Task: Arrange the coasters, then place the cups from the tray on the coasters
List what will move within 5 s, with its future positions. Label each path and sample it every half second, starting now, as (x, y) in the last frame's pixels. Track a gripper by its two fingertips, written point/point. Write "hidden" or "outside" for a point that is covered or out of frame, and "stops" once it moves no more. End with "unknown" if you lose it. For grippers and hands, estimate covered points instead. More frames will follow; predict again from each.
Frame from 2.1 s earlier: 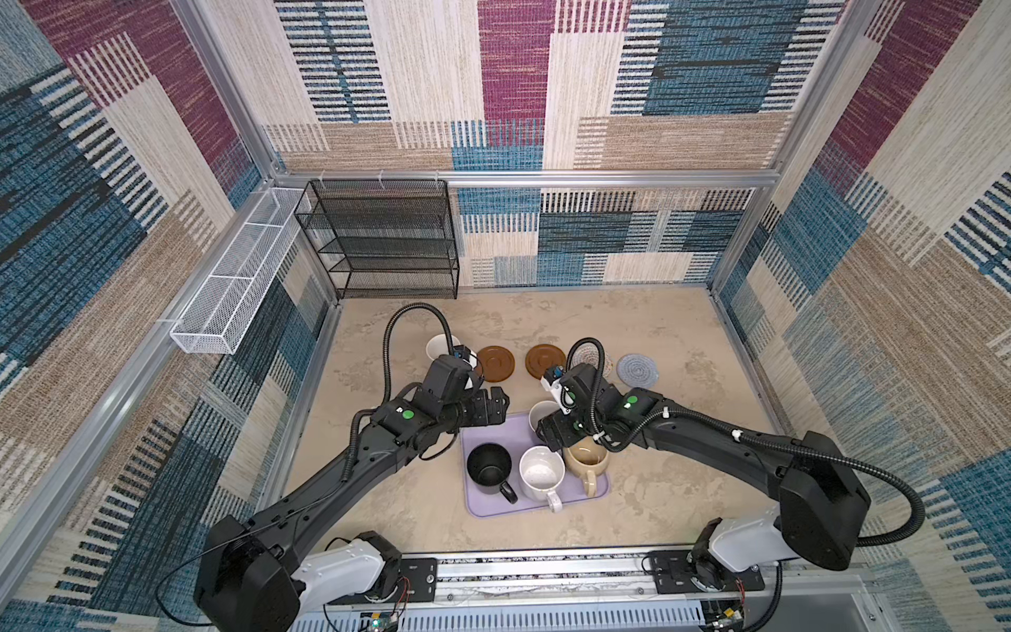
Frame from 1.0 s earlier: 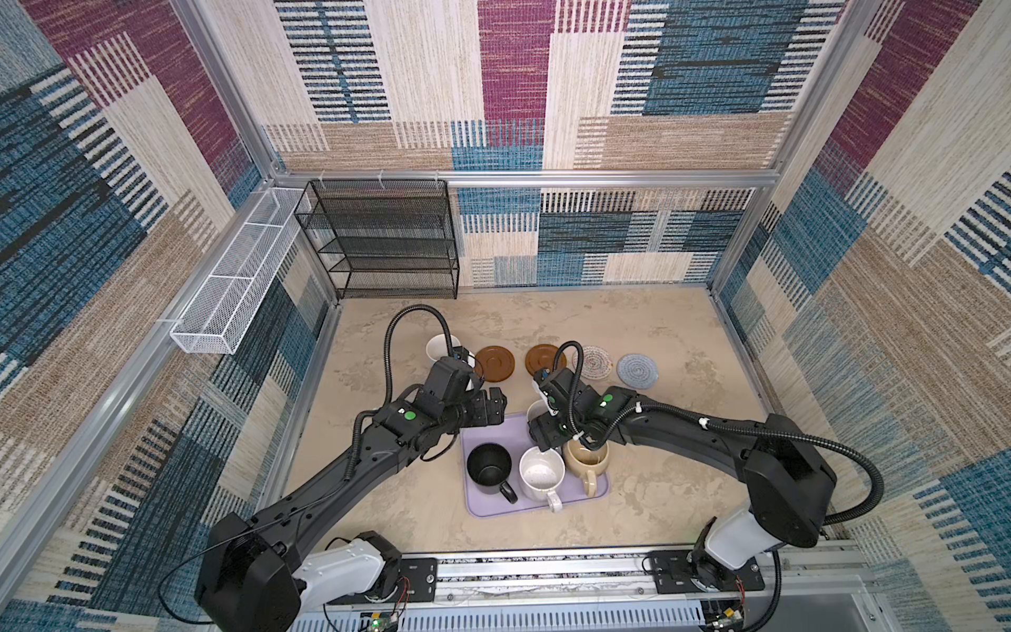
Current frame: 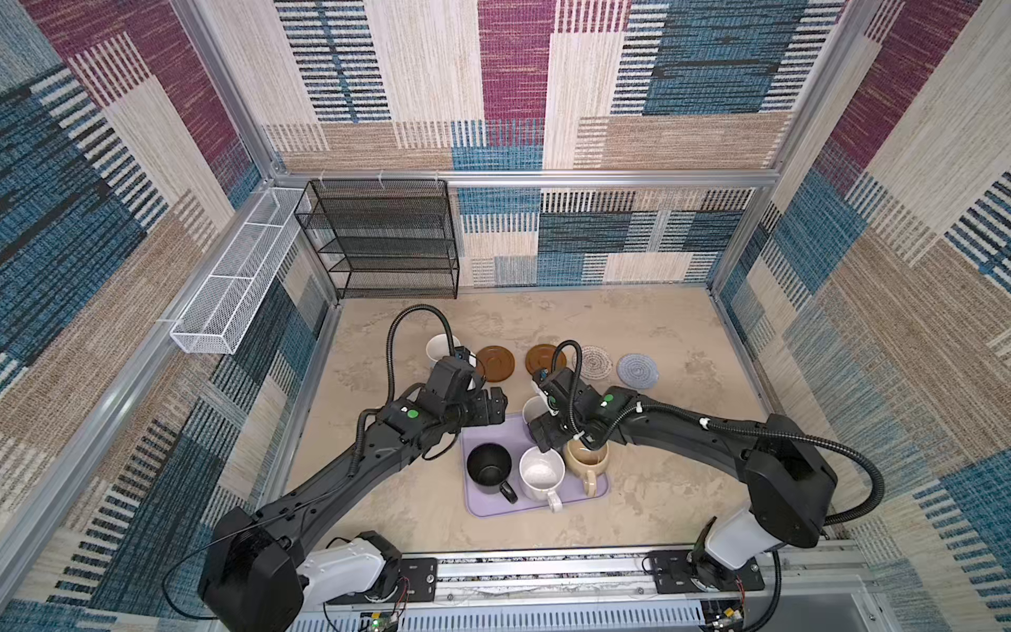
purple mug: (540, 416) (542, 416) (540, 413) (539, 412) (541, 408) (543, 396) (524, 375) (505, 359) (495, 353) stops
robot's left gripper: (468, 404)/(507, 401) (468, 404)/(506, 401) (467, 404)/(506, 401) (469, 402)/(507, 399) (468, 400)/(505, 396) (468, 401)/(504, 396) (449, 401)/(486, 392) (442, 404)/(477, 393) stops
robot's right gripper: (532, 434)/(566, 414) (543, 435)/(568, 420) (546, 433)/(563, 423) (551, 431)/(559, 426) (557, 428)/(563, 425) (556, 417)/(562, 414) (536, 392)/(542, 389) (505, 369)/(511, 367) (503, 369)/(509, 366) (499, 369)/(509, 366) (490, 378)/(504, 373)

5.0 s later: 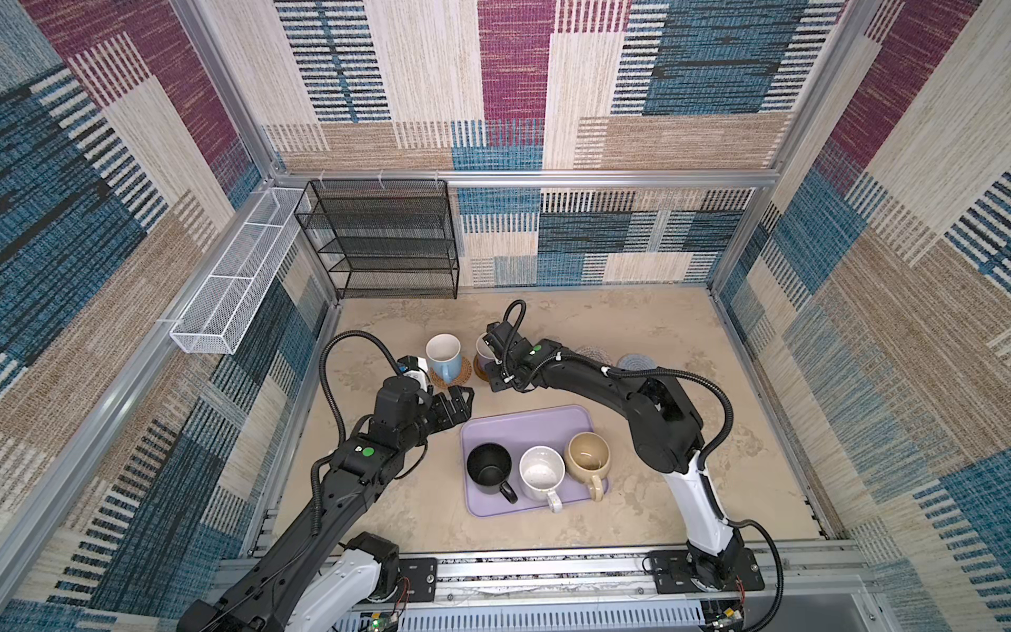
black mug: (490, 469) (490, 469) (490, 469) (490, 469) (490, 469) (490, 469) (490, 466) (489, 463) (485, 460) (479, 453) (480, 421)
robot's left gripper: (437, 404)/(472, 392) (435, 404)/(470, 392) (437, 405)/(472, 393) (451, 422)/(488, 413) (454, 460)/(498, 455) (466, 482)/(513, 480) (474, 488)/(513, 487) (479, 492)/(496, 492) (477, 489)/(483, 489) (472, 485)/(480, 485) (475, 451)/(483, 451)
robot's right gripper: (491, 377)/(505, 373) (486, 379)/(501, 374) (489, 375)/(521, 365) (516, 388)/(552, 375) (530, 415)/(561, 396) (537, 425)/(565, 402) (539, 427)/(568, 404) (535, 431)/(563, 408) (525, 447)/(546, 421) (529, 445)/(550, 417) (538, 435)/(560, 406)

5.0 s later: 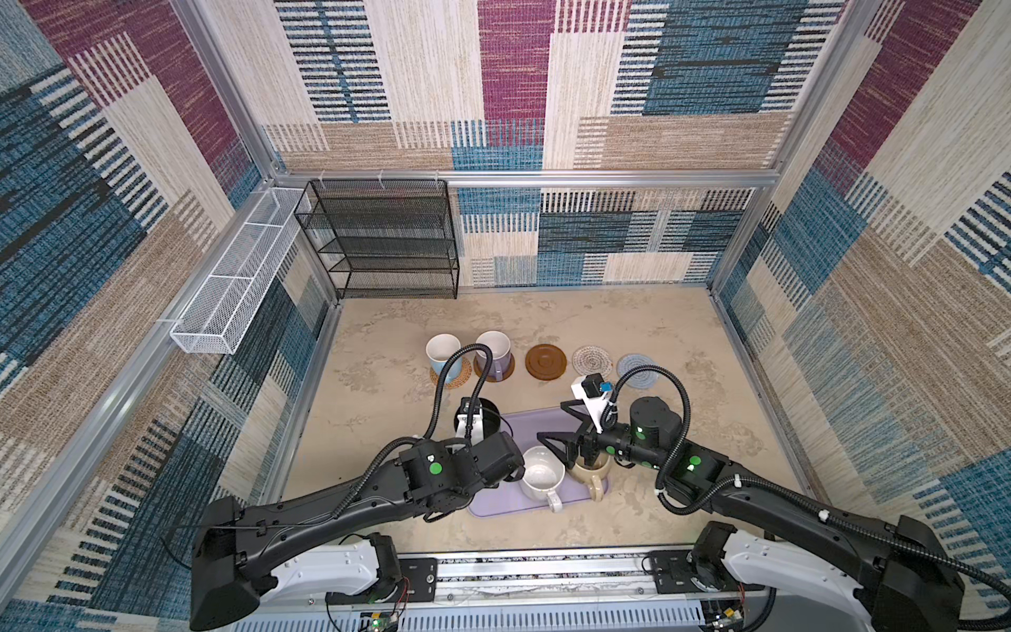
black mug: (479, 423) (499, 390) (533, 359) (548, 346) stops
robot's left gripper: (475, 453)/(482, 453) (494, 418)/(501, 419) (521, 385)/(528, 386) (540, 369)/(547, 369) (543, 366)/(549, 366) (542, 368)/(548, 368) (542, 367)/(549, 367) (545, 367)/(555, 367) (542, 366)/(560, 365) (513, 380)/(552, 377) (482, 411)/(519, 408)
robot's right gripper: (538, 436)/(560, 407) (556, 400)/(585, 383) (570, 370)/(602, 363) (578, 372)/(611, 368) (581, 373)/(614, 370) (581, 374)/(615, 372) (580, 376)/(613, 373) (580, 376)/(613, 373) (581, 375)/(614, 373) (583, 368)/(613, 367) (559, 380)/(588, 377)

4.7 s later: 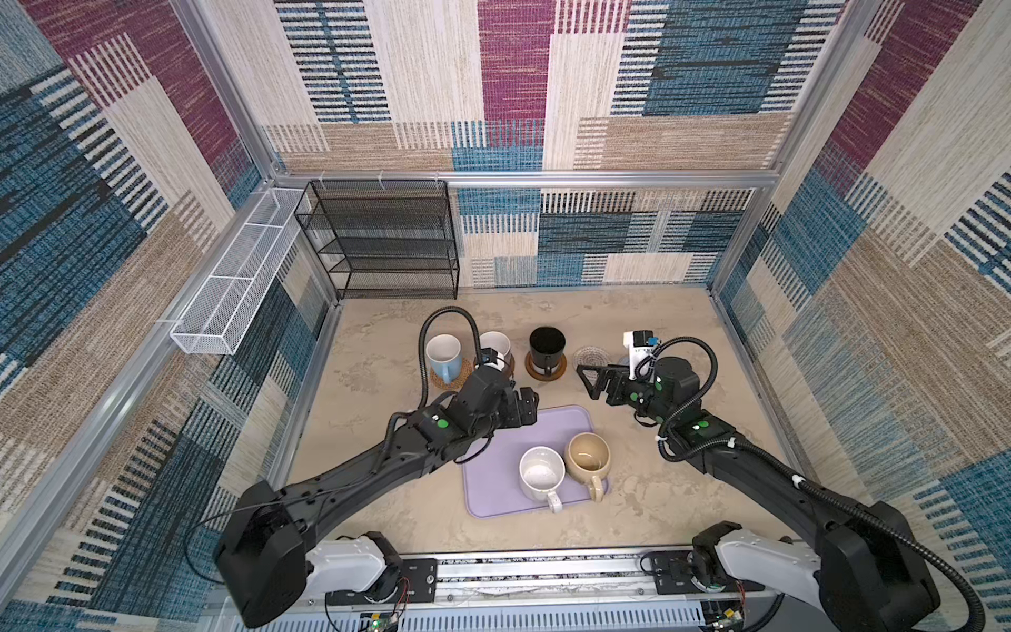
white mug: (542, 474) (542, 474) (542, 474) (542, 474) (541, 472) (540, 466) (538, 459) (537, 455) (537, 446) (542, 420) (563, 379)
robot's left gripper: (500, 400)/(537, 396) (478, 417)/(514, 417) (493, 428)/(526, 430) (504, 432)/(535, 435) (492, 430)/(525, 430) (491, 433)/(522, 433) (494, 434)/(522, 434) (492, 433)/(520, 433) (484, 432)/(513, 431) (476, 427)/(506, 427) (494, 397)/(523, 397)
robot's right gripper: (577, 368)/(606, 368) (548, 402)/(579, 395) (559, 448)/(587, 437) (549, 492)/(573, 474) (544, 499)/(565, 483) (543, 490)/(562, 478) (544, 484)/(559, 476) (548, 479)/(553, 476) (544, 474)/(551, 469) (547, 448)/(555, 444) (567, 405)/(575, 402)

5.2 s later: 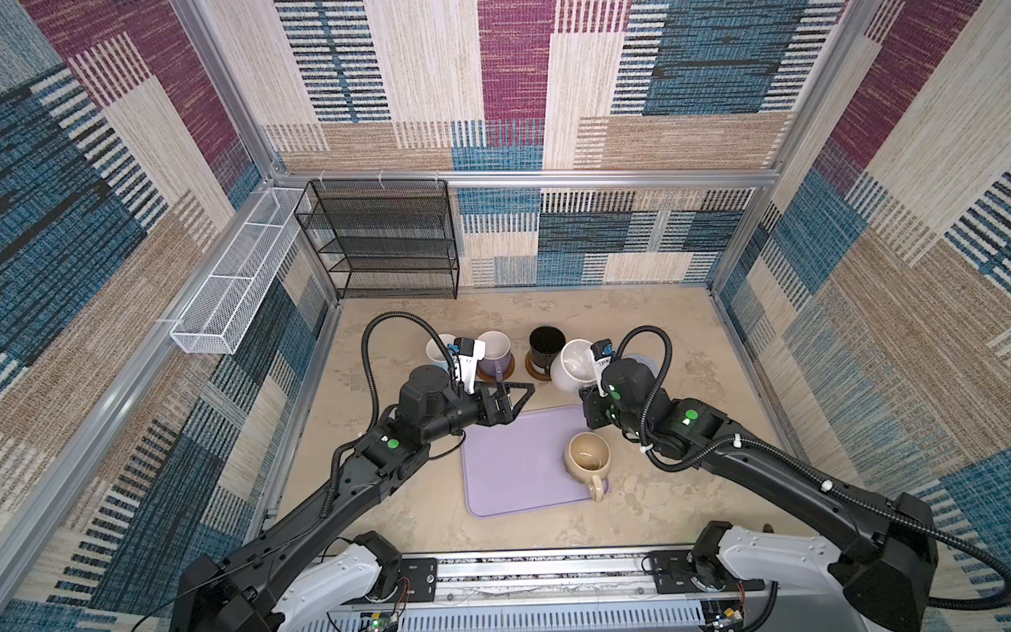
white mug: (575, 367) (607, 351) (605, 348) (598, 349) stops
robot's left gripper: (504, 386)/(532, 388) (526, 377)/(554, 376) (535, 365)/(568, 362) (545, 368)/(578, 363) (547, 366)/(580, 362) (547, 366)/(580, 361) (546, 368)/(579, 363) (543, 371)/(576, 367) (533, 405)/(565, 405) (530, 460)/(565, 468) (523, 481)/(559, 493)
robot's right gripper: (579, 393)/(587, 390) (605, 373)/(613, 373) (603, 368)/(611, 368) (598, 366)/(606, 366) (595, 365)/(603, 364) (594, 369)/(602, 368) (587, 367)/(605, 366) (583, 359)/(623, 359) (581, 389)/(619, 387) (578, 452)/(618, 444) (579, 480)/(617, 468)

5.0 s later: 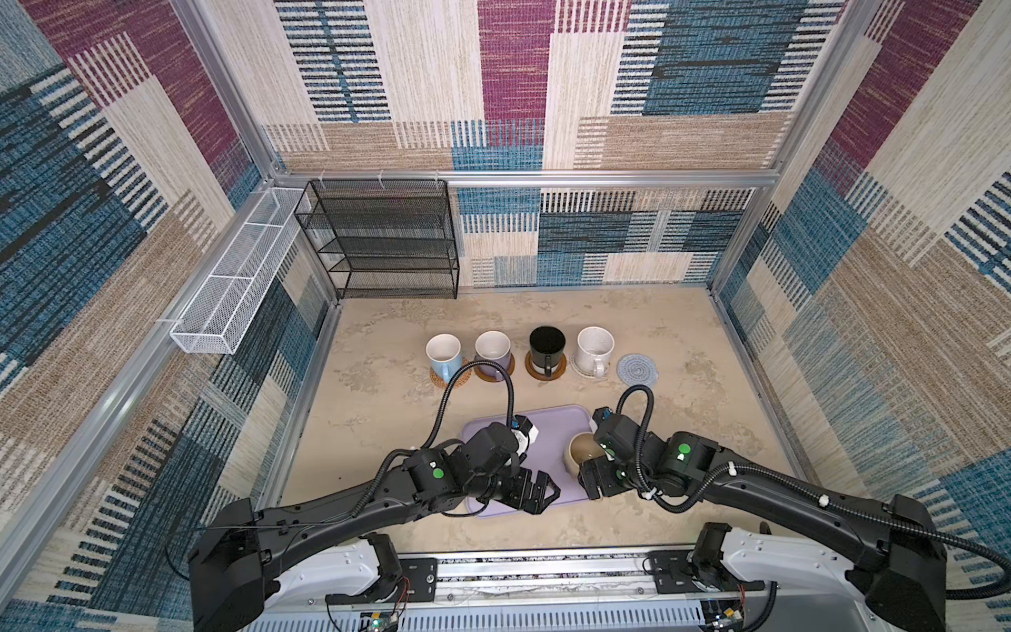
tan mug: (588, 460) (586, 455) (585, 449) (587, 444) (585, 439) (582, 435) (580, 434) (582, 431) (583, 415) (610, 382) (635, 365)
robot's left gripper: (523, 481)/(559, 494) (522, 457)/(560, 471) (519, 458)/(557, 471) (522, 459)/(559, 469) (528, 453)/(566, 463) (527, 454)/(564, 464) (525, 456)/(562, 465) (523, 454)/(560, 464) (531, 442)/(568, 451) (546, 418)/(584, 426) (564, 400)/(603, 408)
robot's right gripper: (579, 480)/(618, 468) (581, 479)/(611, 472) (588, 477)/(605, 475) (593, 467)/(601, 466) (592, 465)/(600, 464) (581, 470)/(598, 467) (583, 463)/(595, 461) (586, 462)/(593, 460) (586, 446)/(594, 445) (609, 412)/(618, 411) (634, 393)/(642, 393)

